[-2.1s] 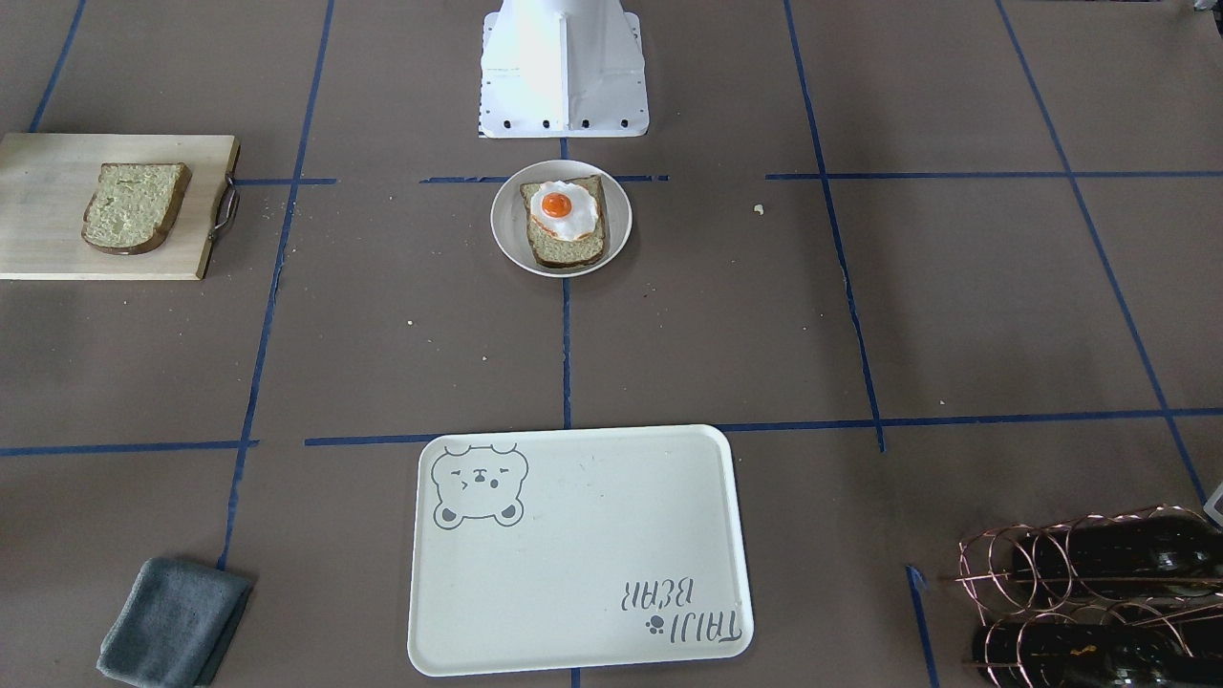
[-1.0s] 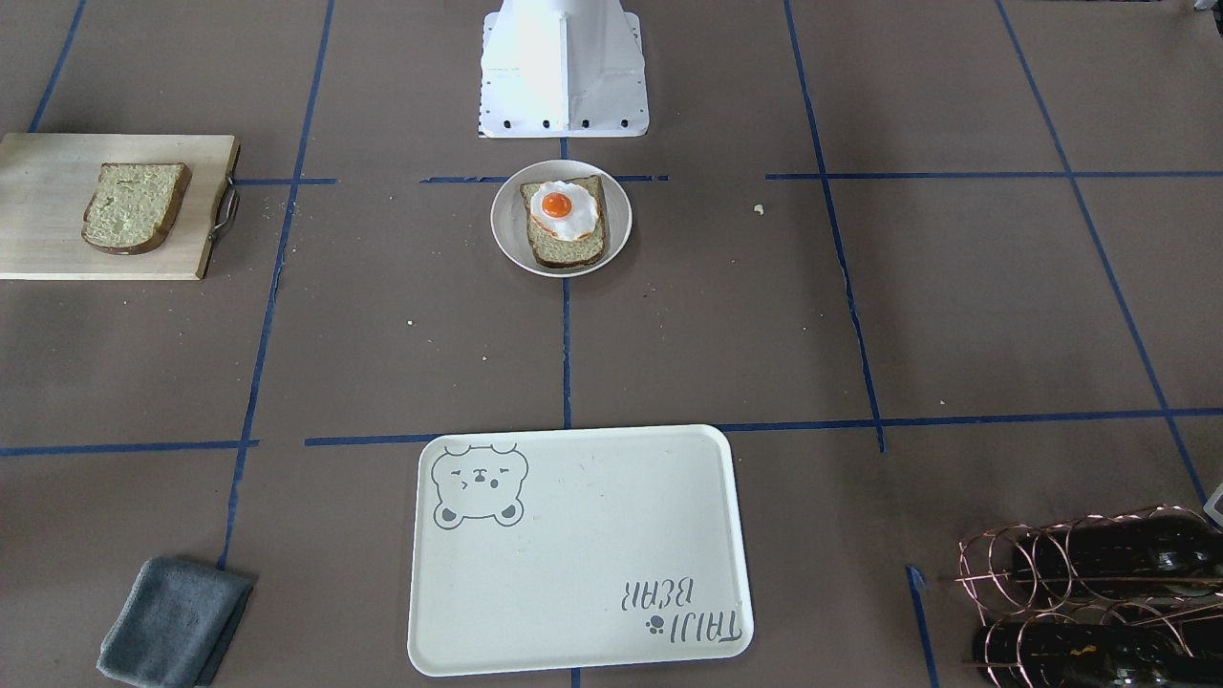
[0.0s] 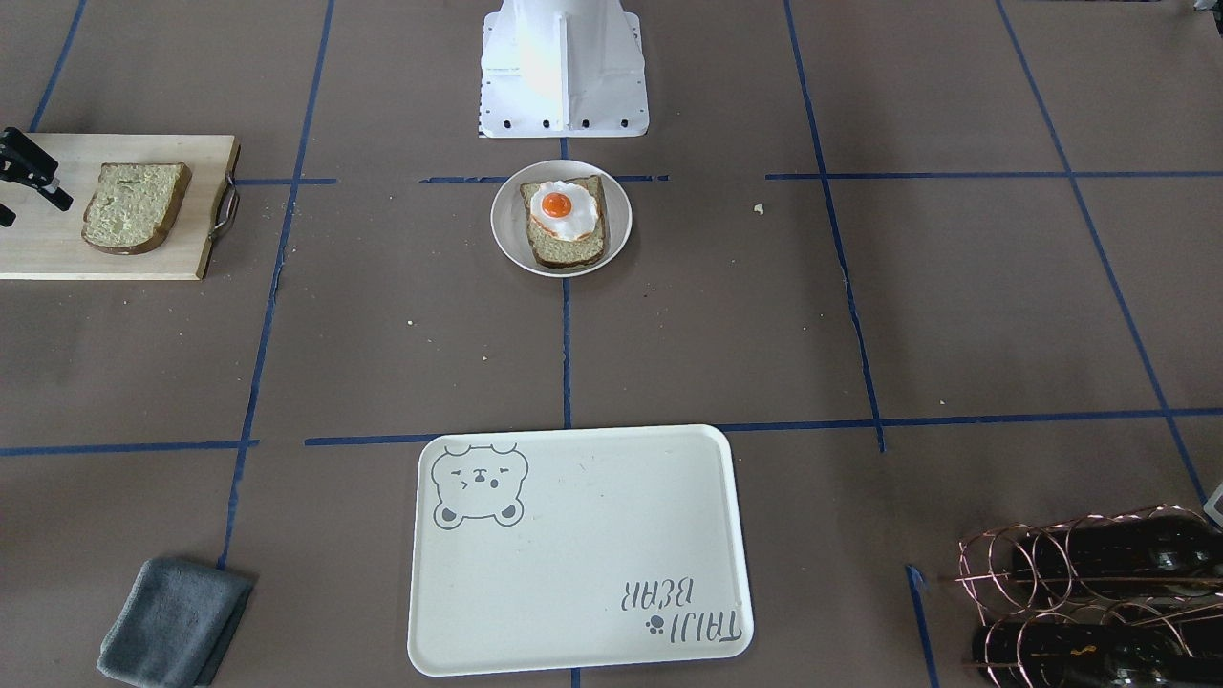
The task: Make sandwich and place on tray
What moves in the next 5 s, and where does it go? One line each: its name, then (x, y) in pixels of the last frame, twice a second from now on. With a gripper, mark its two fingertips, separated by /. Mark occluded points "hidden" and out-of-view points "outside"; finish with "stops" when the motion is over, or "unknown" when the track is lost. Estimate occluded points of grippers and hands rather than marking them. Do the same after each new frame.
plain bread slice: (136, 206) (136, 206) (136, 206) (138, 205) (143, 204) (169, 196) (234, 193) (324, 200) (406, 203) (482, 204) (559, 204)
robot's right gripper: (75, 209)/(24, 223) (108, 210)/(63, 224) (109, 216)/(68, 227) (113, 223)/(84, 231) (107, 227)/(101, 229) (124, 216)/(121, 217) (179, 202)/(177, 203) (322, 218)/(320, 220) (488, 200)/(486, 202) (546, 206)/(543, 208) (539, 221)/(537, 223)

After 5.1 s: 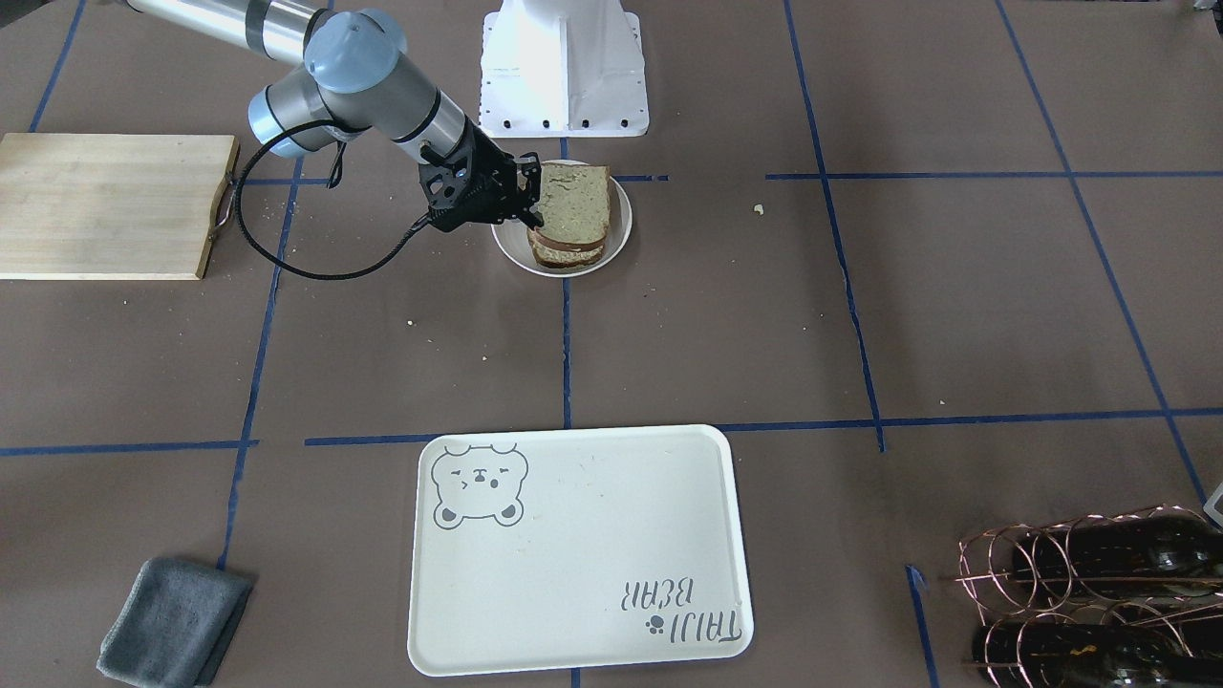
robot's left gripper: outside outside outside outside outside outside/(1183, 193) (1026, 236)/(961, 186) (825, 229)/(763, 195) (692, 234)/(639, 220) (650, 229)/(609, 220) (636, 224)/(609, 219)
robot's right gripper: (538, 222)/(535, 224) (531, 227)/(518, 234) (507, 232)/(454, 252) (394, 279)/(323, 294) (163, 304)/(80, 328) outside outside outside outside stops

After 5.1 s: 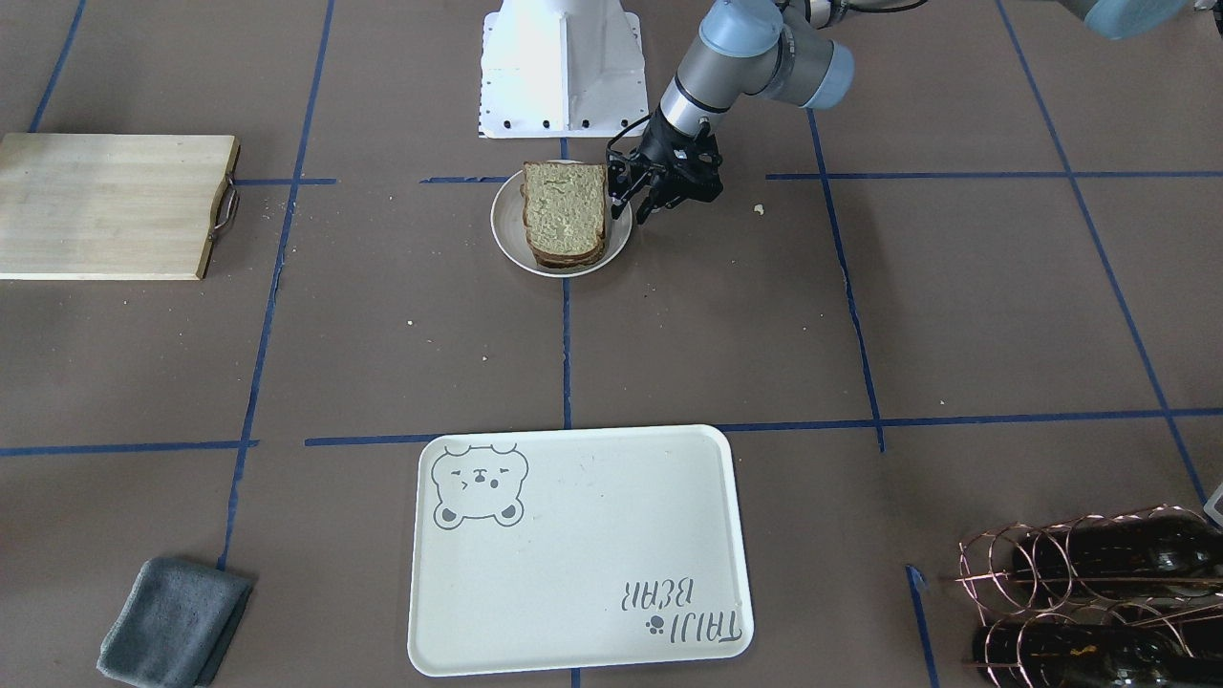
plain bread slice: (564, 210) (561, 209) (559, 209) (559, 233) (571, 328) (583, 446) (571, 488) (559, 530) (554, 547) stops
round white plate: (562, 218) (560, 218) (557, 218) (557, 242) (572, 333) (589, 445) (578, 483) (568, 520) (564, 535) stops
egg-topped bread slice: (564, 222) (561, 221) (559, 220) (561, 245) (577, 337) (595, 448) (584, 484) (574, 521) (569, 535) stops
robot's left gripper: (634, 224)/(609, 218) (630, 222)/(612, 219) (622, 220)/(619, 220) (619, 228)/(617, 228) (646, 318)/(644, 318) (684, 465)/(682, 464) (669, 533)/(666, 533) (650, 528)/(643, 527) (752, 534)/(677, 520) (887, 417)/(804, 389) (1156, 308)/(1067, 286)

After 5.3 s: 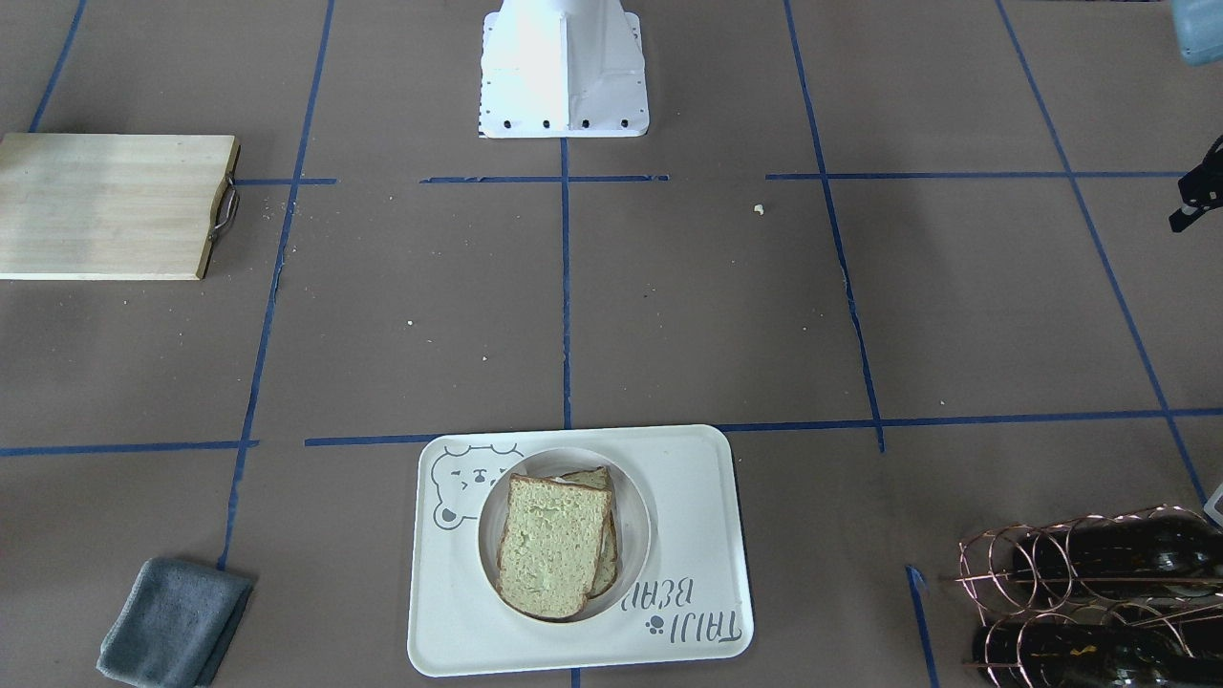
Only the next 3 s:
robot's left gripper: outside/(1175, 229) outside outside outside stops

